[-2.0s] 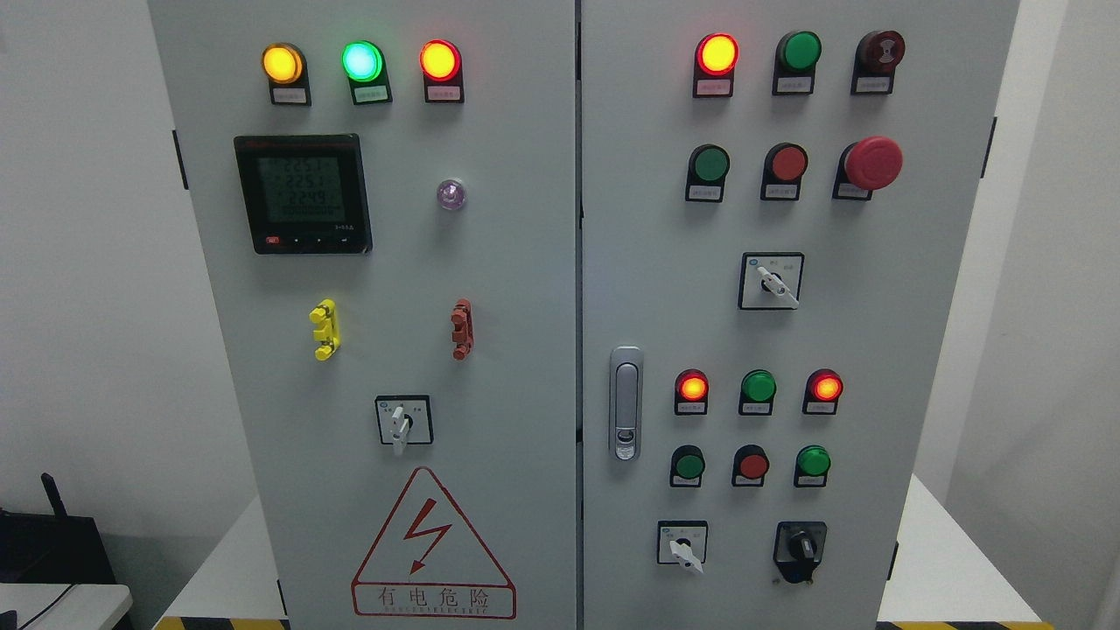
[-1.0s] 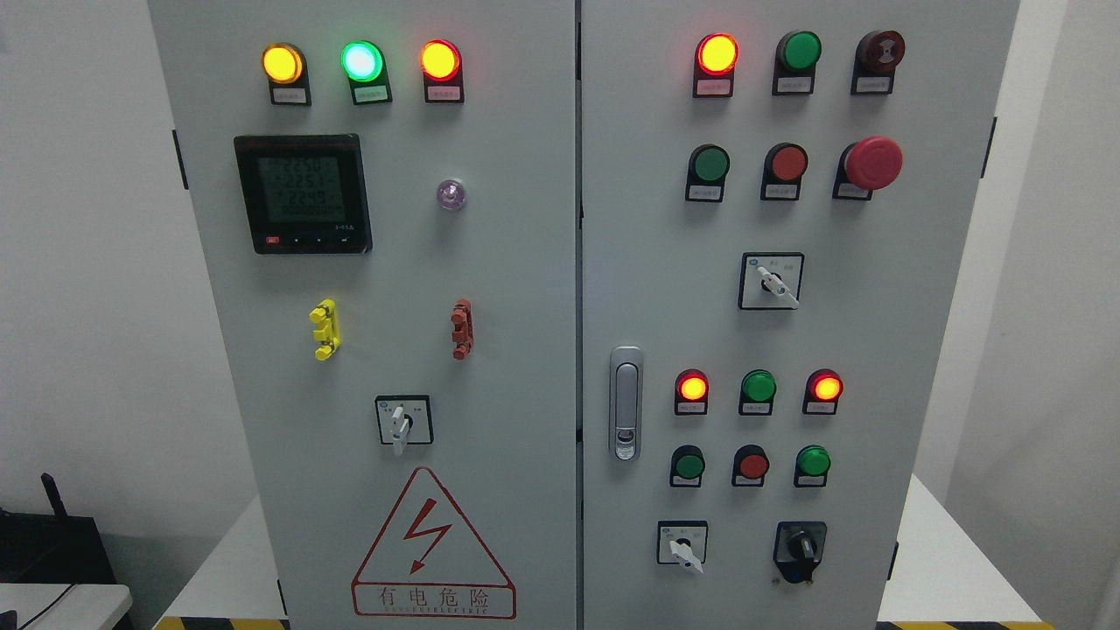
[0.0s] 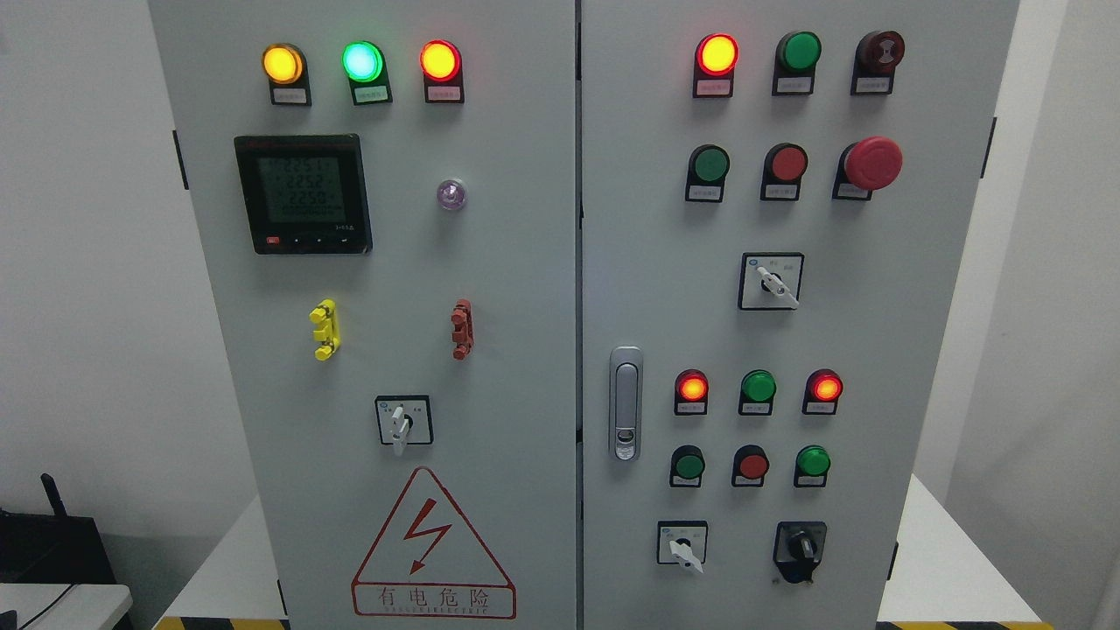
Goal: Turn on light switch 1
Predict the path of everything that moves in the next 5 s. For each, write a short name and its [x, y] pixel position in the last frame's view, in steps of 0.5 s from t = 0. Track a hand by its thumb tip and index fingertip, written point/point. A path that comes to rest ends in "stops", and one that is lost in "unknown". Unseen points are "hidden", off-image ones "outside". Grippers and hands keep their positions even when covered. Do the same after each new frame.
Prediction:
dark grey robot hand: outside outside outside outside outside outside outside outside outside [358, 574]/[342, 581] [384, 542]/[366, 553]

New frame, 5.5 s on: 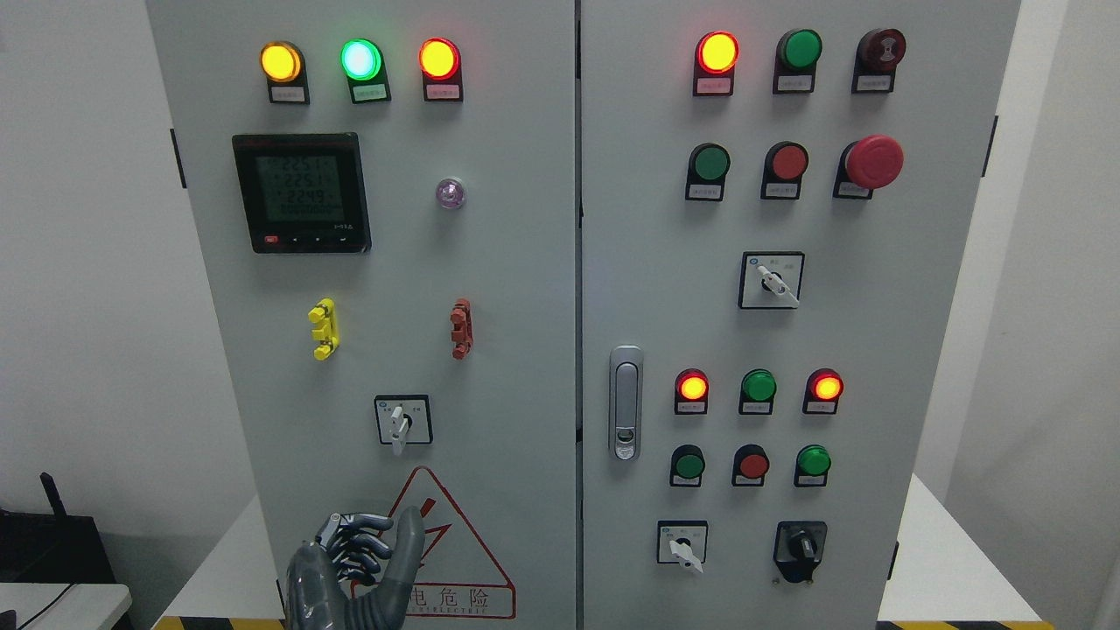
dark grey robot hand: [411, 509]/[390, 523] [413, 494]/[385, 506] [406, 472]/[375, 483] [401, 451]/[371, 465] [406, 435]/[377, 450] [410, 430]/[381, 446] [413, 427]/[385, 446] [415, 425]/[390, 446] [413, 419]/[389, 442] stops

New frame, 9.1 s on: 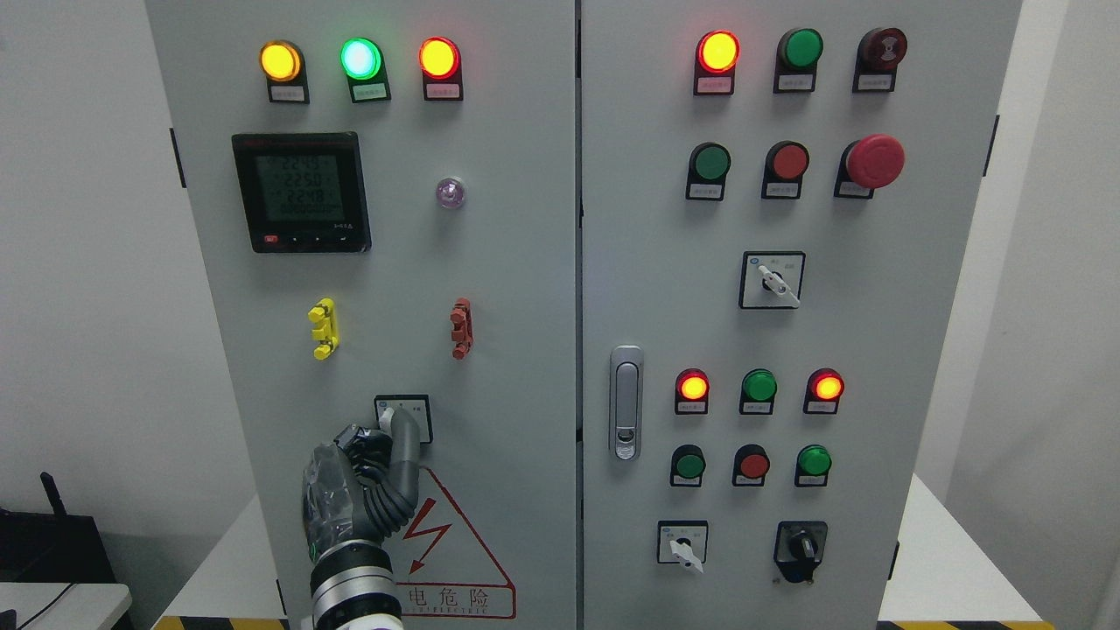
dark grey robot hand: [404, 411]/[390, 439] [401, 410]/[389, 438] [398, 409]/[388, 437] [395, 408]/[387, 436] [401, 410]/[387, 444] [403, 419]/[385, 457] [400, 450]/[382, 482] [397, 490]/[380, 513] outside outside outside

